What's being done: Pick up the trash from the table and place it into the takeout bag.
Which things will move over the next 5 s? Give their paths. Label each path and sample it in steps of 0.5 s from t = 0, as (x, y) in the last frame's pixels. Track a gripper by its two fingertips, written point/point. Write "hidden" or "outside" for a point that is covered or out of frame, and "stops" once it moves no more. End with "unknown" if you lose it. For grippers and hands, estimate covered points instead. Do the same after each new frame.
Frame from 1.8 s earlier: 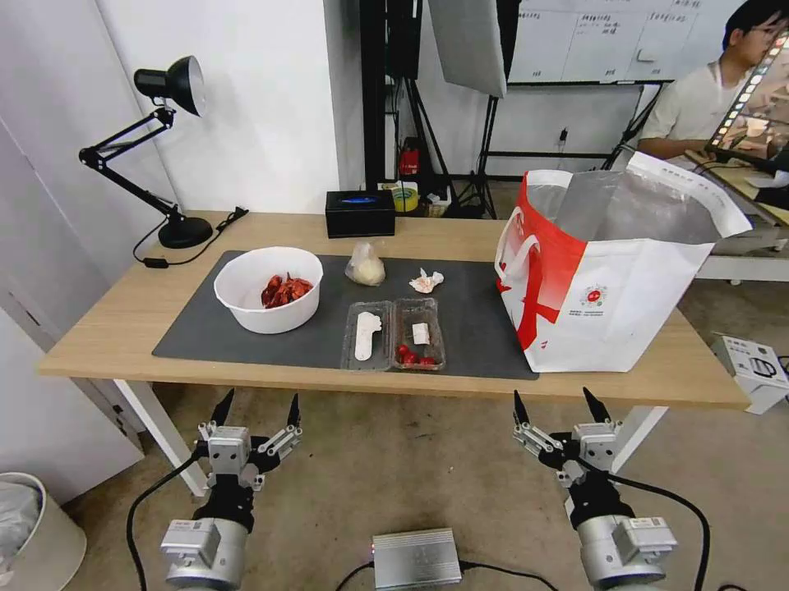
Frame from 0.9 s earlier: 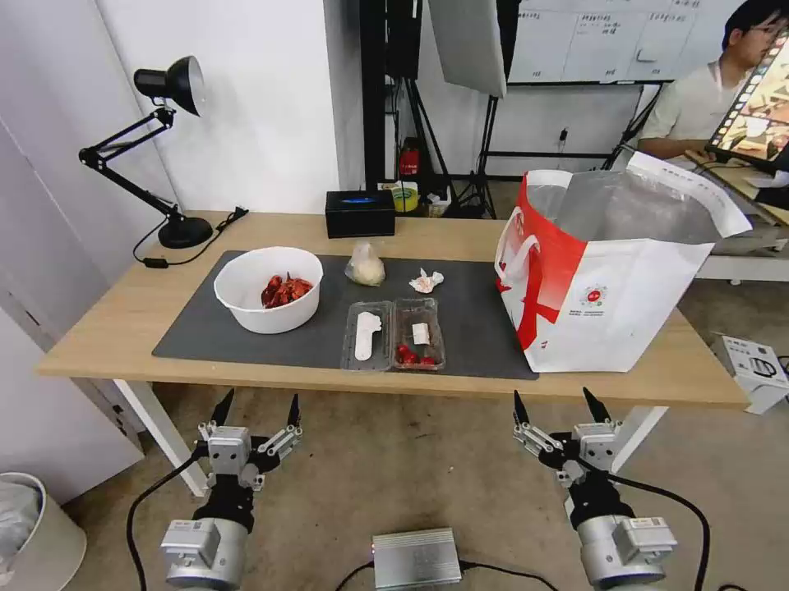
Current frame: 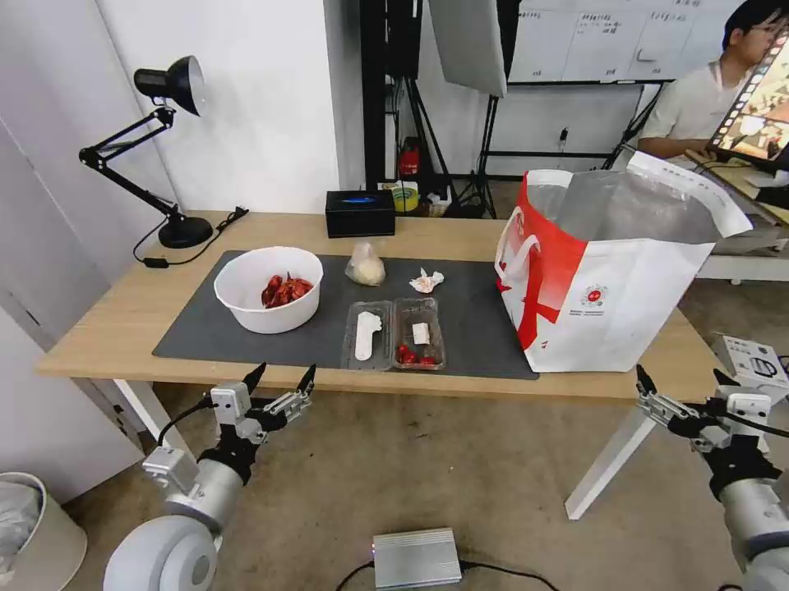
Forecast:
clear plastic clamshell box: (393, 335) (393, 335) (393, 335) (393, 335) (393, 335) (393, 335) (393, 335) (393, 334) (397, 332) (407, 329) (416, 328)
robot's left gripper: (263, 367)/(314, 367) (281, 365)/(327, 362) (327, 369)/(361, 351) (369, 373)/(400, 347) (380, 380)/(410, 352) (378, 380)/(408, 350) (371, 378)/(402, 346) (371, 375)/(402, 344) (369, 362)/(401, 335) (371, 340)/(406, 318) (386, 332)/(428, 323)
robot's right gripper: (718, 375)/(639, 370) (710, 374)/(633, 369) (705, 382)/(630, 375) (708, 390)/(633, 382) (711, 395)/(635, 386) (709, 395)/(634, 387) (710, 395)/(635, 387) (709, 398)/(636, 391) stops

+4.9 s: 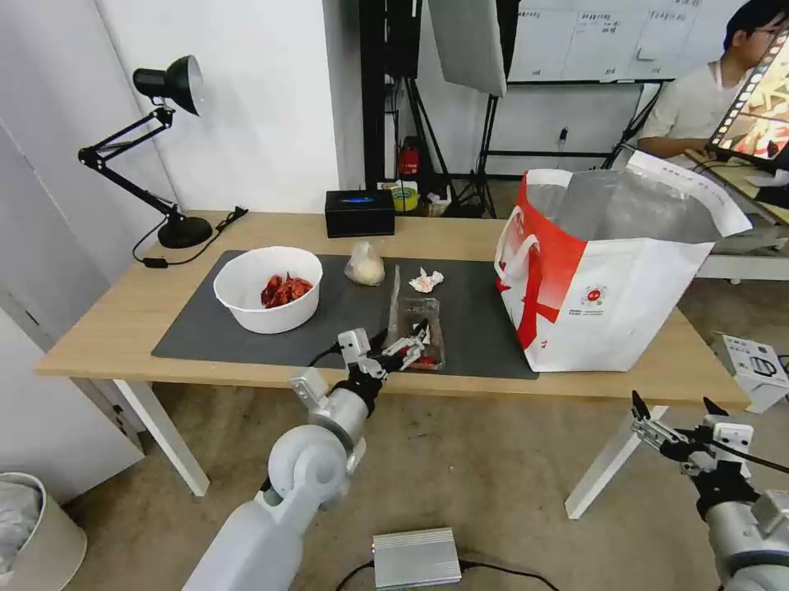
robot's left gripper: (385, 332)/(426, 320) (396, 324)/(434, 327) (397, 321)/(430, 333) (411, 321)/(419, 325) (420, 332)/(420, 332) stops
robot's right gripper: (707, 403)/(635, 395) (706, 407)/(634, 398) (695, 397)/(625, 388) (640, 371)/(581, 364) (587, 349)/(543, 335) (552, 349)/(521, 326) (518, 342)/(492, 316) (488, 333)/(466, 306) (467, 326)/(448, 296) (461, 335)/(440, 304) (448, 336)/(428, 305)

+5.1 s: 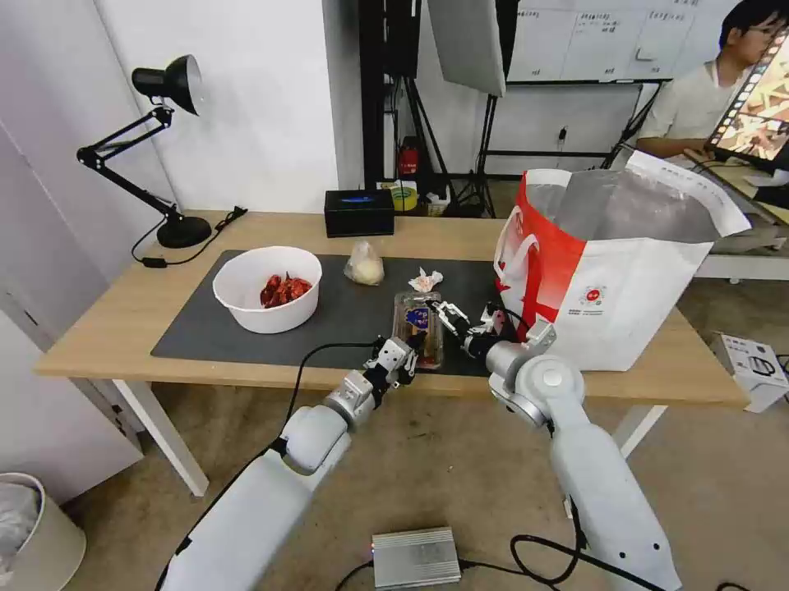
clear plastic clamshell box: (417, 331) (417, 331) (420, 331) (421, 331) (423, 327) (440, 299) (471, 264) (536, 225) (602, 186) (652, 160) (638, 182)
robot's left gripper: (425, 333)/(425, 333) (425, 333)/(425, 333) (427, 330)/(432, 334) (404, 309)/(431, 325) (338, 310)/(384, 328) (290, 330)/(339, 343) (271, 344)/(322, 356) (270, 348)/(321, 361) (273, 352)/(325, 365) stops
robot's right gripper: (447, 335)/(427, 305) (442, 335)/(426, 312) (437, 330)/(432, 324) (436, 328)/(436, 327) (439, 318)/(439, 318) (445, 302)/(445, 302) (489, 241)/(489, 241) (592, 159)/(592, 159) (668, 135)/(668, 135) (683, 159)/(683, 159) (676, 166)/(676, 166)

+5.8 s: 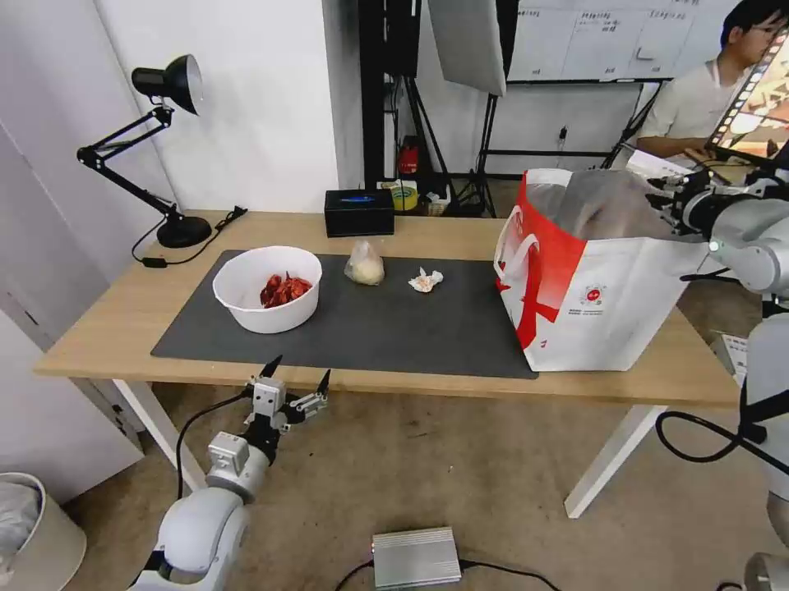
robot's right gripper: (652, 192)/(653, 180) (651, 208)/(654, 162) (650, 198)/(642, 153) (632, 197)/(601, 184) (614, 253)/(561, 255) (633, 310)/(572, 306) (616, 347)/(554, 345) (588, 387)/(531, 384) (575, 386)/(517, 384) (572, 384)/(515, 384) (552, 339)/(499, 344)

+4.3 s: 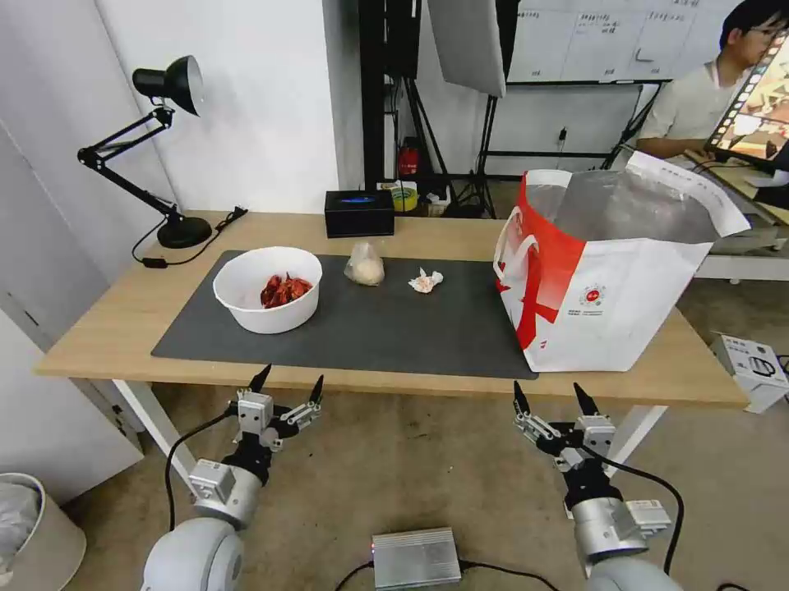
robot's left gripper: (268, 368)/(323, 378) (271, 370)/(326, 382) (277, 373)/(332, 385) (275, 373)/(329, 385) (272, 377)/(327, 387) (266, 380)/(321, 388) (264, 378)/(319, 386) (262, 380)/(317, 388) (263, 380)/(318, 388) stops
robot's right gripper: (574, 387)/(516, 386) (557, 354)/(501, 359) (522, 328)/(473, 333) (507, 301)/(461, 306) (487, 277)/(444, 281) (469, 252)/(428, 254) (444, 264)/(403, 268) (439, 254)/(398, 255) (444, 261)/(403, 262) (445, 269)/(406, 269) (436, 275)/(410, 275)

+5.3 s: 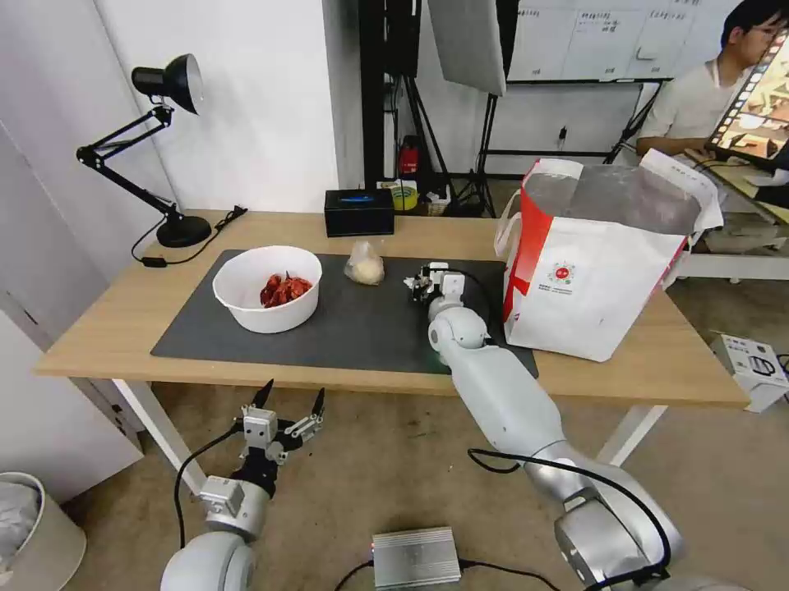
crumpled white tissue: (420, 281) (423, 286) (426, 291) (447, 298) (472, 305) (527, 271) (602, 211) (668, 163) (676, 171) (681, 174) hidden
robot's left gripper: (271, 383)/(324, 391) (272, 383)/(325, 390) (273, 382)/(326, 389) (271, 381)/(325, 389) (278, 381)/(331, 390) (286, 382)/(339, 392) (290, 381)/(343, 391) (298, 382)/(351, 393) stops
robot's right gripper: (431, 278)/(417, 277) (427, 280)/(424, 279) (434, 282)/(433, 282) (429, 299)/(429, 299) (460, 307)/(460, 307) (508, 286)/(508, 286) (604, 209)/(603, 209) (677, 158)/(676, 158) (686, 168)/(686, 168) (690, 175)/(690, 175) (694, 186)/(669, 180)

